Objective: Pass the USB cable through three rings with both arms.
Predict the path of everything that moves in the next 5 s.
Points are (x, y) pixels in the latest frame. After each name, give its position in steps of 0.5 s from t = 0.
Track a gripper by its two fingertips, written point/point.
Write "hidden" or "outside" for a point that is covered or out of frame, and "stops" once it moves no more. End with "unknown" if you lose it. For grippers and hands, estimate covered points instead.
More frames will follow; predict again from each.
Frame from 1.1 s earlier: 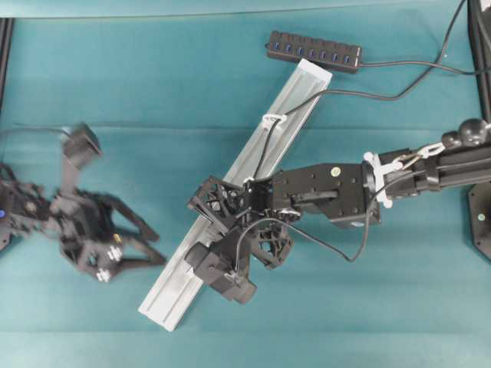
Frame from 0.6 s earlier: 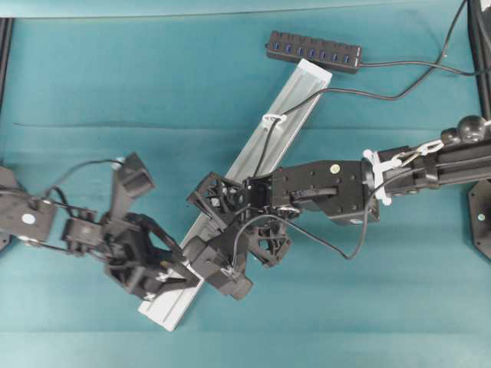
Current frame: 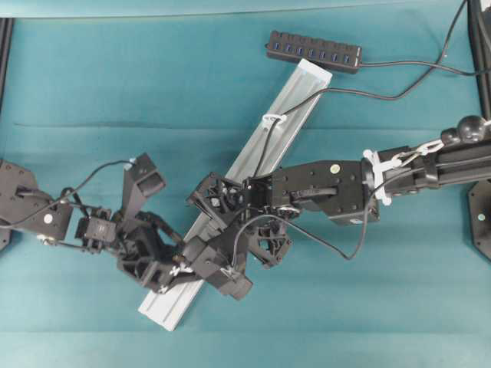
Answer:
black USB cable: (318, 111) (318, 111) (318, 112) (317, 113) (315, 114) (303, 123) (288, 134) (280, 140) (278, 143) stops
robot's left gripper: (192, 249)/(208, 276) (195, 244)/(212, 269) (204, 254)/(207, 258) (202, 254)/(205, 258) (200, 254)/(203, 257) (178, 264)/(180, 267) (162, 267)/(165, 270) (149, 261)/(151, 264) (151, 255)/(153, 258) (146, 224)/(162, 252) (154, 186)/(160, 230)
robot's right gripper: (215, 238)/(210, 234) (215, 238)/(210, 234) (215, 240)/(210, 236) (213, 240)/(208, 235) (226, 250)/(193, 215) (231, 213)/(210, 169) (244, 168)/(234, 120) (245, 151)/(239, 101) (246, 154)/(239, 104) (249, 160)/(244, 111) (244, 151)/(243, 100)

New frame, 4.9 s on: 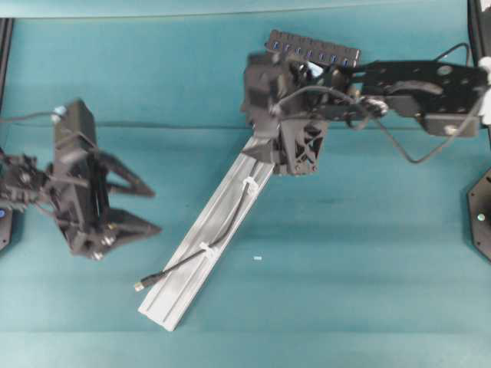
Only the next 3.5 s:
robot's left gripper: (153, 196)/(161, 237) (128, 120)/(131, 175) (75, 94)/(73, 154) (62, 89)/(59, 150) (58, 88)/(54, 149) (56, 87)/(52, 149) (56, 89)/(52, 150) (59, 93)/(56, 154)
robot's right gripper: (246, 155)/(243, 105) (250, 115)/(258, 63) (263, 92)/(277, 38) (310, 105)/(325, 51) (316, 122)/(327, 66) (318, 126)/(329, 69) (326, 132)/(336, 76) (327, 134)/(337, 78)

